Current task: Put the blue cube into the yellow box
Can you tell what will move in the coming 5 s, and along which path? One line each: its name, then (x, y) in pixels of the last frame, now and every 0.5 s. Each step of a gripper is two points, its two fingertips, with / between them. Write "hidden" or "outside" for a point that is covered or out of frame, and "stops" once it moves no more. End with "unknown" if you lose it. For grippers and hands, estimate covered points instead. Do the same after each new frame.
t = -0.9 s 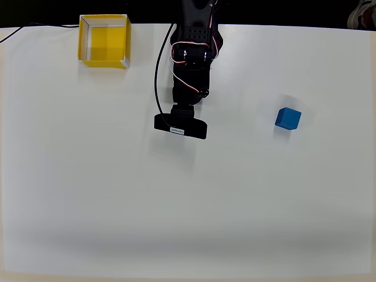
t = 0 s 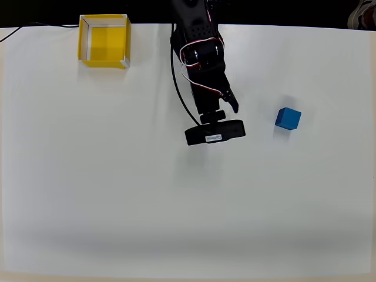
blue cube: (288, 119) (288, 119) (288, 119) (288, 119) (288, 119) (288, 118) (289, 118) (281, 134) (262, 172) (177, 186) (96, 137)
gripper: (213, 121)/(234, 116) (267, 123)/(293, 102) (276, 127)/(299, 105) (279, 130)/(301, 108) (282, 130)/(302, 109) (286, 130)/(302, 112) (288, 129)/(298, 117) (287, 134)/(296, 123) (265, 179)/(279, 171) (165, 195)/(182, 197) (84, 133)/(97, 146)

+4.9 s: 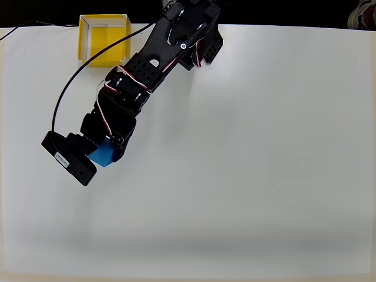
blue cube: (102, 152) (72, 80) (91, 53) (96, 41) (98, 42) (104, 44) (110, 44) (115, 44) stops
gripper: (95, 147)/(109, 158) (74, 75)/(79, 91) (93, 37)/(94, 53) (100, 34)/(98, 50) (99, 37)/(98, 52) (111, 37)/(108, 51) (115, 32)/(112, 59) (116, 42)/(119, 56) (135, 93)/(135, 93) (170, 116)/(170, 116) (188, 117)/(188, 117)

